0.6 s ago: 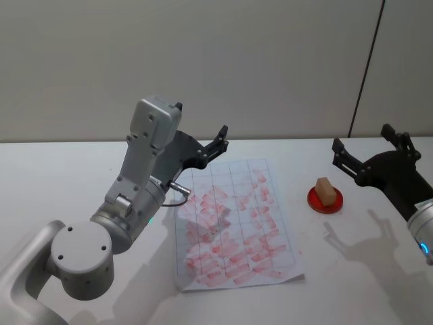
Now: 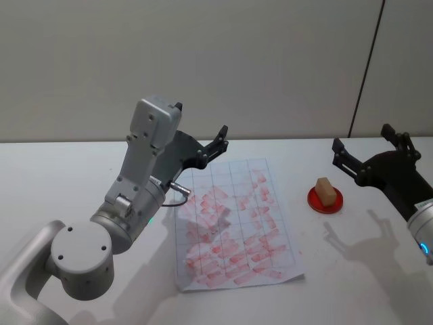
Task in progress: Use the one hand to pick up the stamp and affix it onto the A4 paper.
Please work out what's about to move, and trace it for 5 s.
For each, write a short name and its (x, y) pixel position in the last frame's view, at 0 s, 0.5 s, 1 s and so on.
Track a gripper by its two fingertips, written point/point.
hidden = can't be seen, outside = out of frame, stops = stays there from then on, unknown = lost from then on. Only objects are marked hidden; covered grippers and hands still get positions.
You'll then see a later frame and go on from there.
wooden stamp: (325, 192) (325, 192) (325, 192) (325, 192) (325, 192) (325, 192) (325, 192) (328, 192) (327, 189) (325, 183) (312, 149)
robot's right gripper: (333, 146)/(378, 131) (330, 147)/(376, 133) (312, 163)/(356, 152) (308, 175)/(350, 167) (307, 185)/(347, 178) (306, 190)/(341, 185) (318, 190)/(334, 187) (323, 193)/(332, 191) (322, 196)/(331, 195) (319, 182)/(328, 181) (305, 150)/(315, 148)

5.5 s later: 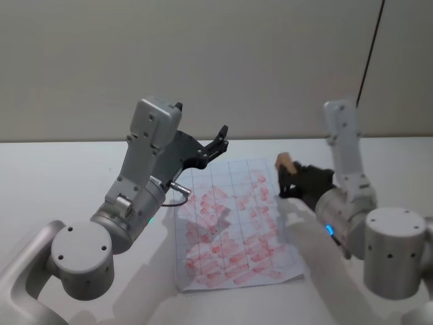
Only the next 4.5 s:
wooden stamp: (287, 167) (272, 183) (257, 200) (242, 217) (246, 216) (258, 202) (289, 165) (327, 168) (335, 181) (329, 188)
robot's right gripper: (279, 170)/(289, 167) (252, 209)/(261, 206) (236, 219)/(245, 215) (237, 224)/(246, 221) (241, 231)/(249, 228) (246, 211)/(255, 208) (280, 170)/(289, 168) (324, 176)/(334, 175) (325, 189)/(334, 188) (310, 190)/(336, 186)

